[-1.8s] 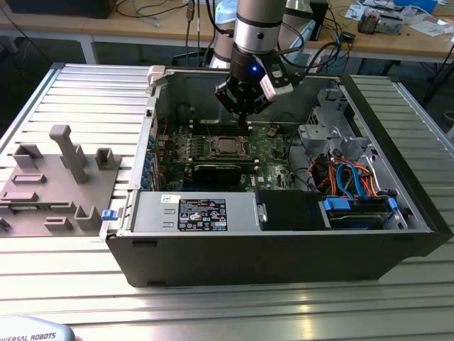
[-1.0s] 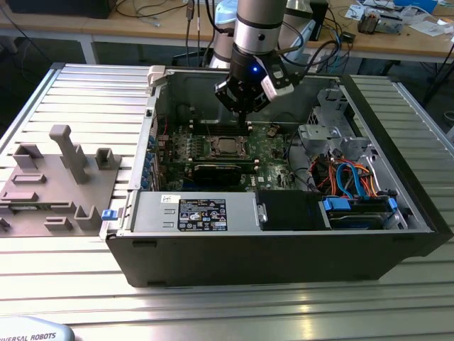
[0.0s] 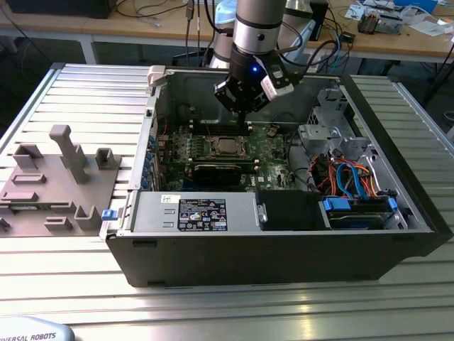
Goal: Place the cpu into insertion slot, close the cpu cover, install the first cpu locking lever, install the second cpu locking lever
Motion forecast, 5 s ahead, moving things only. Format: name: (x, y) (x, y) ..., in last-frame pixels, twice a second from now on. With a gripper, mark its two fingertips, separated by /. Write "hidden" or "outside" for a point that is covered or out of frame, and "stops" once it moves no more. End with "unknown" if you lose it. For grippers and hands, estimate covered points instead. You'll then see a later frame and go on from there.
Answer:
gripper: (240, 124)/(239, 124) (238, 123)/(238, 123) (237, 123)/(237, 123) (235, 123)/(235, 123) (233, 123)/(233, 123) (231, 124)/(231, 124) (229, 124)/(229, 124) (228, 124)/(228, 124) (226, 124)/(226, 124) stops

